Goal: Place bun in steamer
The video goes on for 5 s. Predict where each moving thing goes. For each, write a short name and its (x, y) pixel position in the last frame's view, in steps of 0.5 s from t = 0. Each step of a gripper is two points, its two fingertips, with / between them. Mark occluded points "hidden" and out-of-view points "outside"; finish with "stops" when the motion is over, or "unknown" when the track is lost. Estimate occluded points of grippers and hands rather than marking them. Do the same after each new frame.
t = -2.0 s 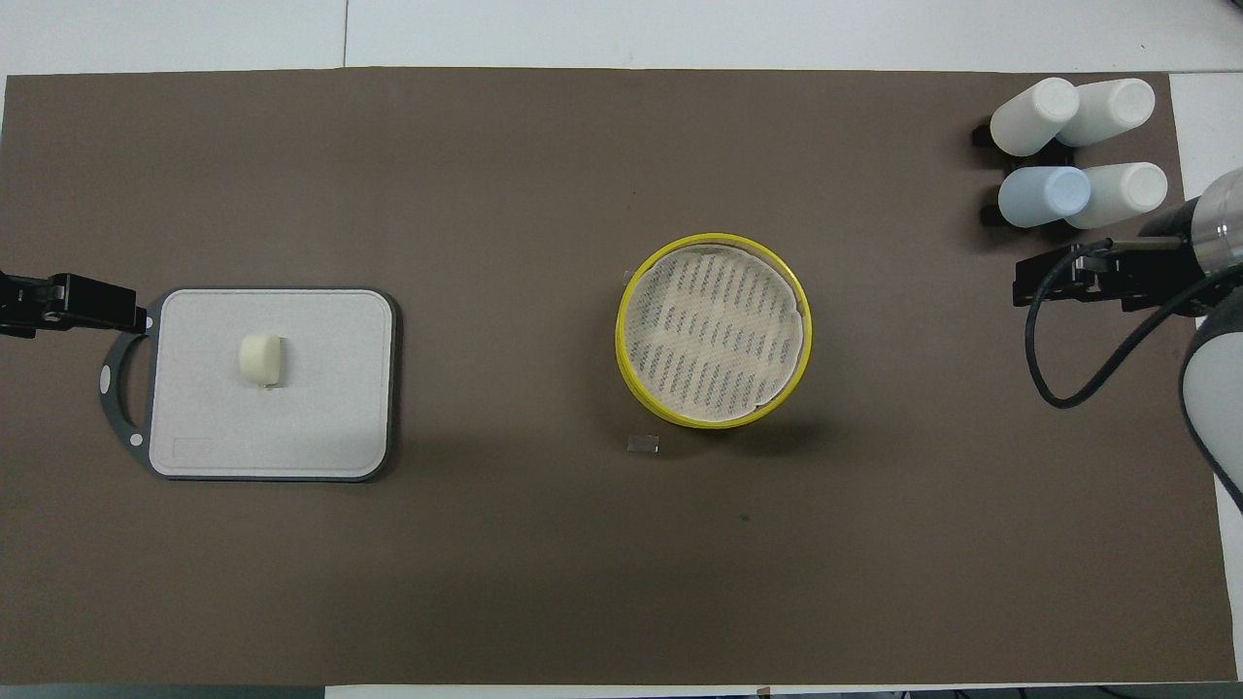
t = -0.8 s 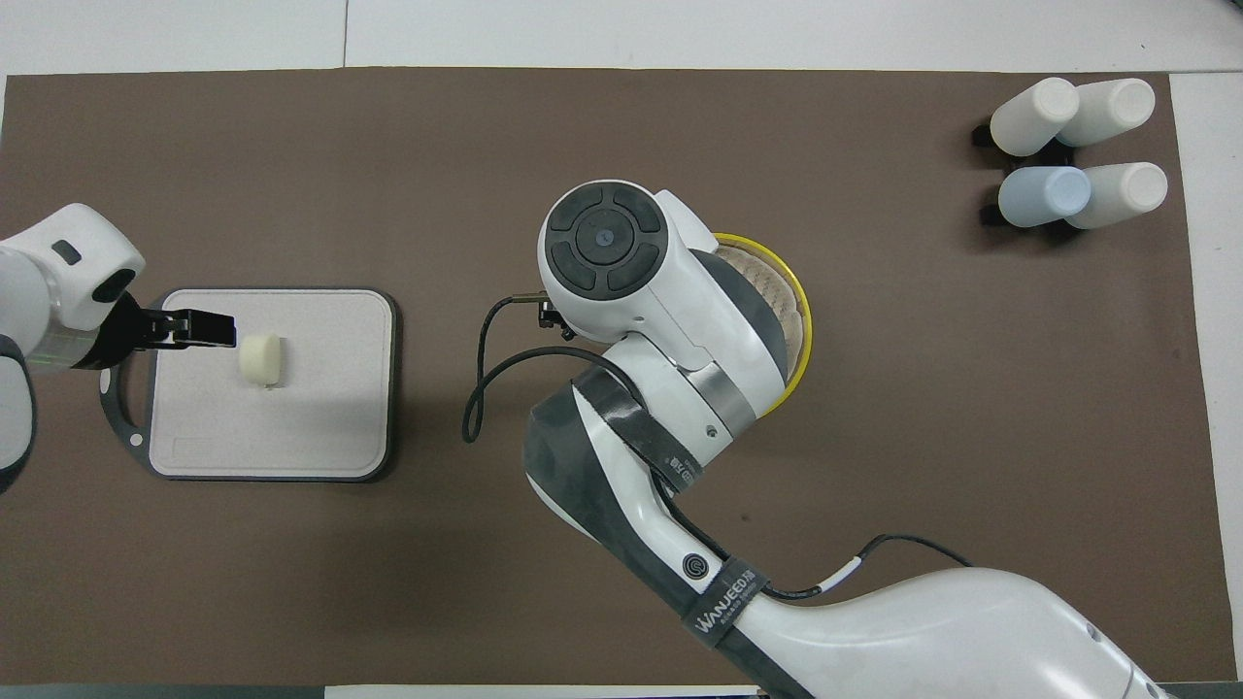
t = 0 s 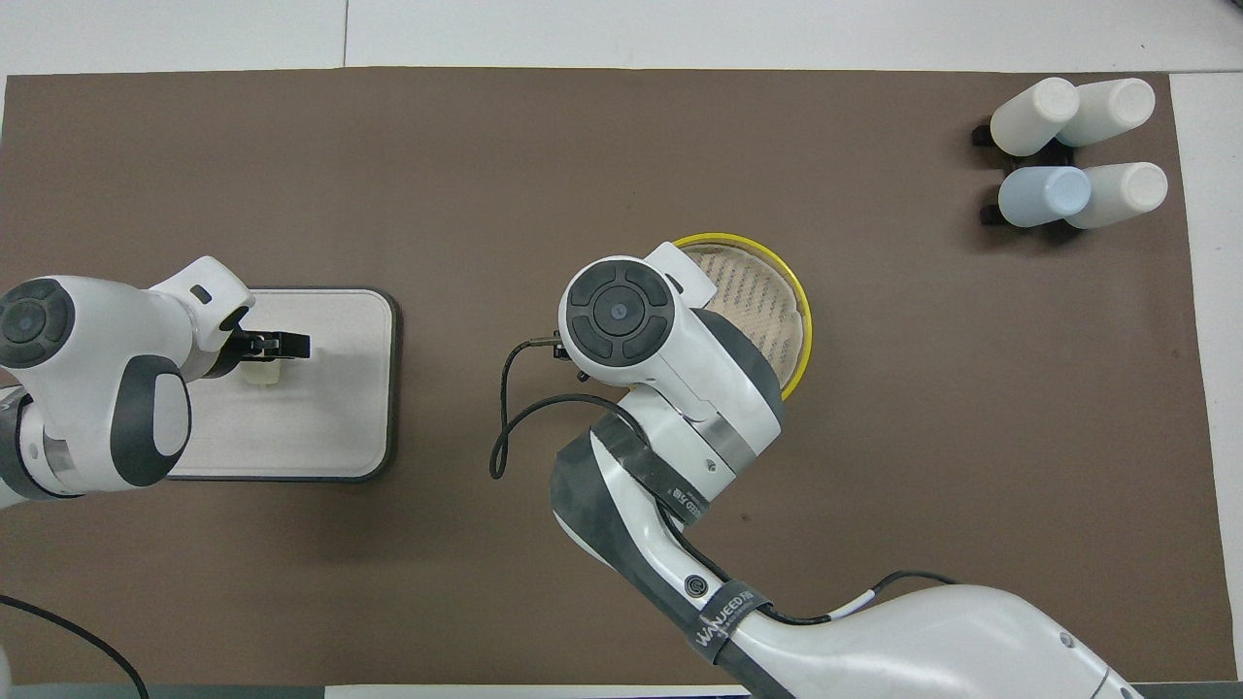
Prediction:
small white bun: (260, 359) (260, 359) (274, 348) (284, 336) hidden hidden hidden hidden hidden hidden (693, 315)
yellow-rimmed steamer lid: (713, 330) (727, 341) (892, 278) (1049, 262) (1152, 300) (1169, 317) (1166, 319) (1160, 317) (1154, 317) (1150, 310) (1080, 294)
robot's left gripper: (301, 346)/(233, 349) (294, 347)/(247, 349) (270, 345)/(263, 345) (384, 291)/(376, 293) (593, 314)/(587, 315) (696, 322)/(691, 323) (714, 319)/(675, 331) (726, 309)/(658, 331) (726, 309)/(658, 331) (707, 294)/(637, 319) (430, 211)/(339, 242)
robot's right gripper: (658, 350)/(598, 351) (633, 341)/(624, 341) (759, 282)/(750, 284) (1049, 280)/(1040, 283) (1124, 340)/(1116, 343) (1101, 361)/(1093, 364) (1100, 361)/(1093, 365) (1086, 359)/(1078, 363) (1085, 359)/(1077, 363) (1085, 359)/(1077, 363) (999, 328)/(990, 332)

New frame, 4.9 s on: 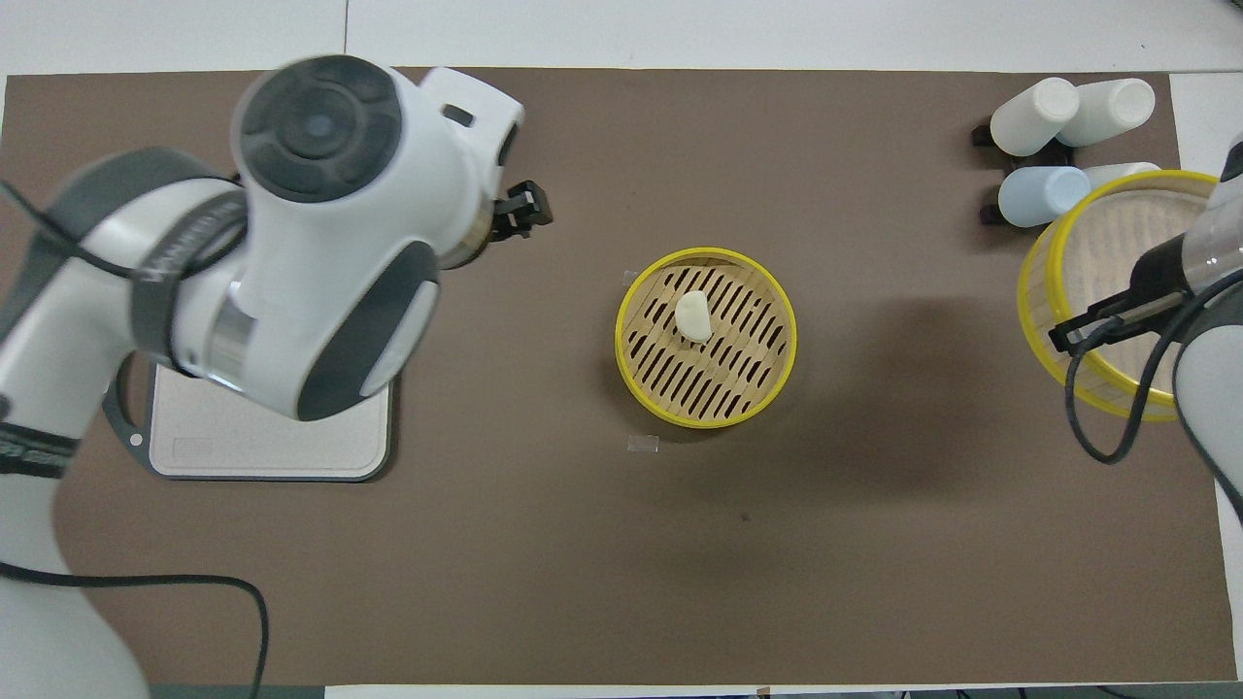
yellow-rimmed steamer lid: (1142, 293) (888, 298) (727, 304) (709, 318) (711, 323) stops
robot's left gripper: (517, 224)/(430, 256) (214, 221)/(111, 238) (141, 253)/(34, 263) (144, 290)/(37, 300) (149, 308)/(43, 318) stops
robot's right gripper: (1068, 338)/(1060, 341) (735, 315)/(726, 317) (639, 310)/(631, 311) (615, 332)/(607, 333) (621, 337)/(613, 338) (620, 341)/(612, 342) (623, 345)/(615, 346) (627, 346)/(618, 347) (671, 327)/(611, 331) (936, 279)/(845, 266) (1099, 308)/(994, 301)

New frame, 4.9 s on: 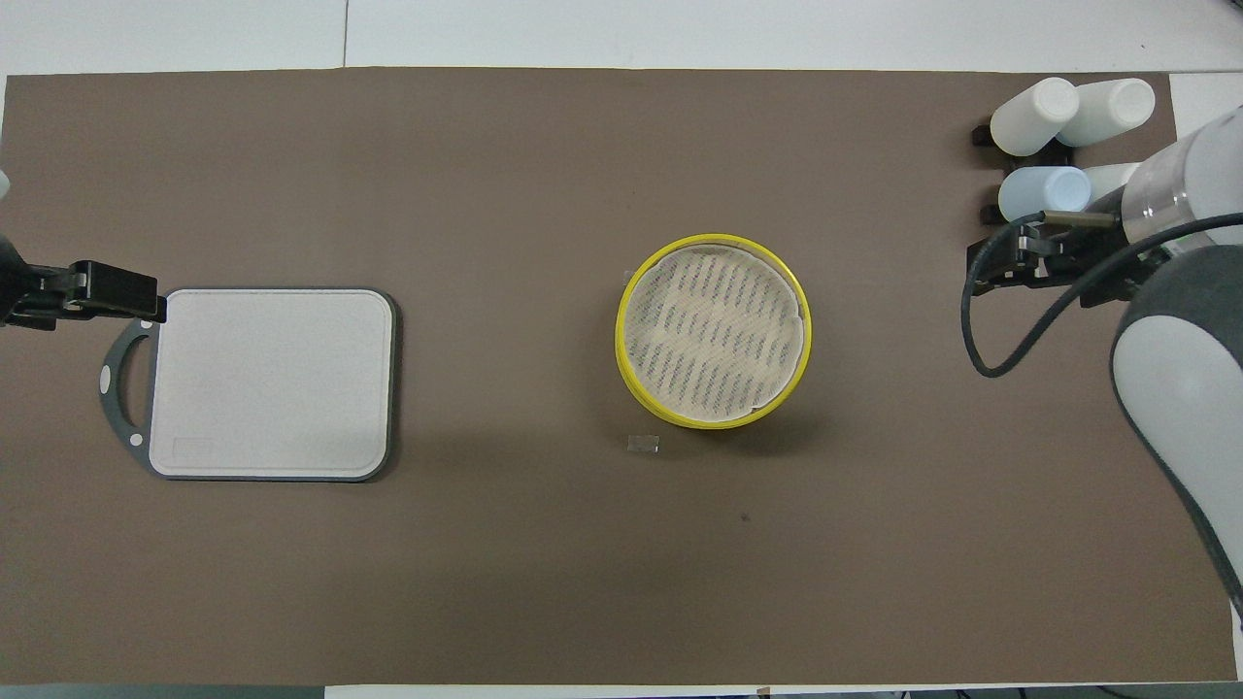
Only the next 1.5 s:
robot's right gripper: (1081, 297)/(978, 287) (1141, 320)/(1039, 310) (1135, 305)/(1033, 297) (1136, 291)/(1034, 284)

